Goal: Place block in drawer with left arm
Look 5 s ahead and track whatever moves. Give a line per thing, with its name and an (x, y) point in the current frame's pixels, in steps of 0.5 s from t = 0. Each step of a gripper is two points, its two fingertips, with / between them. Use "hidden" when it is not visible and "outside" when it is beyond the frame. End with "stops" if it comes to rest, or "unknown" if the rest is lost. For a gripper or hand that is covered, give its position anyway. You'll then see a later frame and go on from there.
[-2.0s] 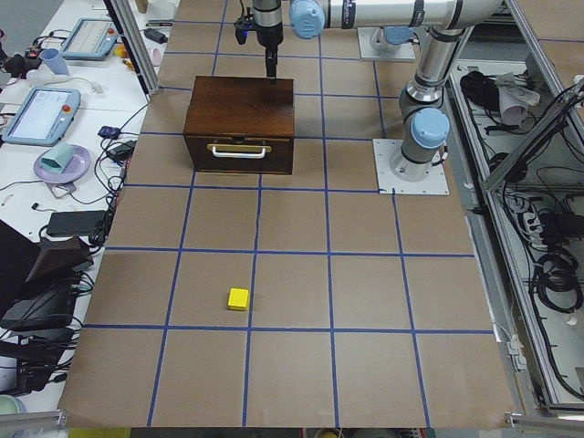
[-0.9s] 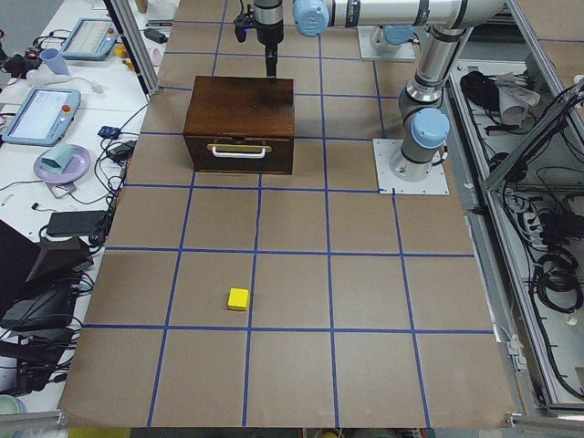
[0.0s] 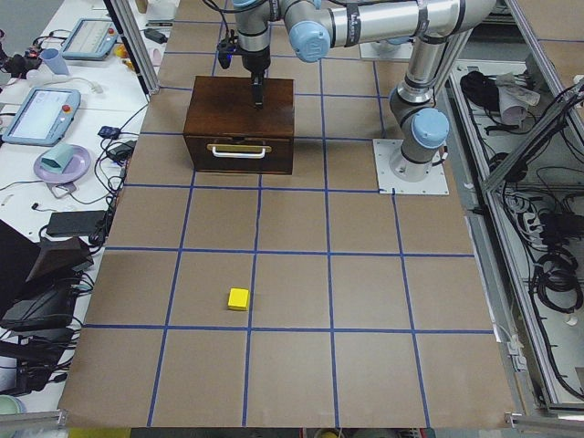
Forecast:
black robot gripper: (258, 109)/(258, 105) (248, 132)/(249, 128) (238, 156)/(239, 152) (229, 177)/(231, 173) (229, 181)/(232, 176) (230, 184)/(233, 178) (230, 186)/(235, 180) (231, 187)/(236, 181) (230, 189)/(236, 182) (228, 191)/(233, 185) (226, 193)/(231, 188)

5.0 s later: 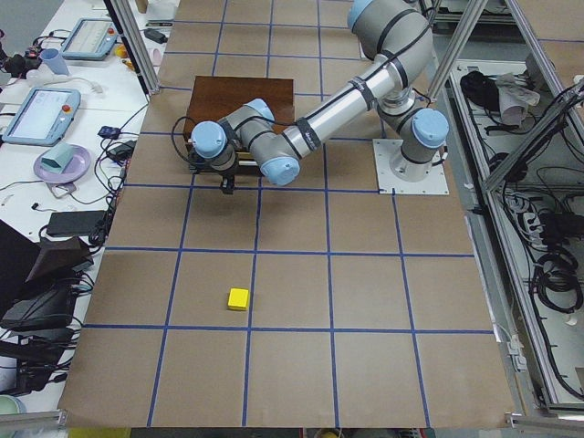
wooden drawer with white handle: (239, 142) (239, 144) (239, 146) (238, 148) (238, 151) (237, 154) (237, 156) (237, 159) (236, 162) stops
black robot gripper: (226, 193)/(231, 188) (224, 195)/(229, 190) (222, 197)/(228, 192) (221, 201)/(226, 195) (219, 204)/(224, 198) (216, 207)/(222, 201) (215, 211)/(221, 205) (214, 216)/(220, 209) (213, 219)/(220, 213) stops

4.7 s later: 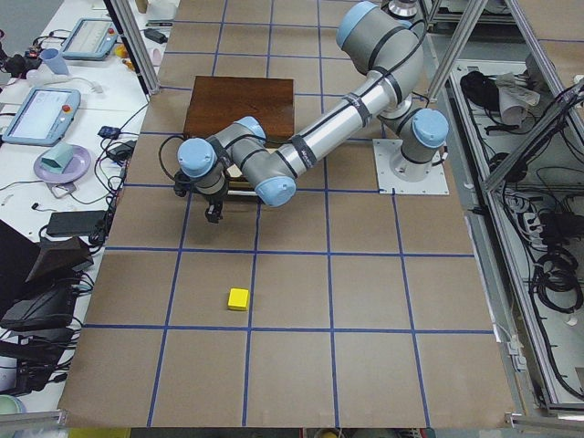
yellow block: (238, 299) (238, 299) (238, 299) (238, 299) (238, 299) (238, 299) (238, 299) (238, 296) (231, 256) (224, 217) (225, 193)
black robot gripper: (212, 223)/(218, 216) (213, 222)/(218, 215) (215, 247)/(220, 239) (218, 276)/(223, 268) (222, 305)/(226, 296) (224, 308)/(228, 298) (226, 311)/(231, 300) (227, 309)/(232, 298) (219, 267)/(225, 257) (212, 226)/(218, 217) (213, 201)/(219, 192)

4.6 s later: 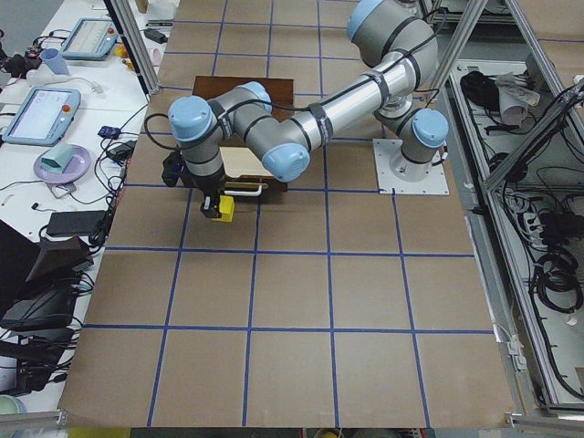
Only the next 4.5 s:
yellow block: (223, 209) (226, 188) (229, 167) (232, 157) (234, 160) stops
black robot gripper: (210, 217)/(216, 208) (214, 197)/(220, 188) (218, 176)/(223, 168) (221, 164)/(226, 156) (223, 165)/(227, 155) (225, 151)/(230, 141) (230, 115)/(234, 106) (238, 91)/(241, 83) (250, 87)/(253, 80) (262, 84)/(265, 77)

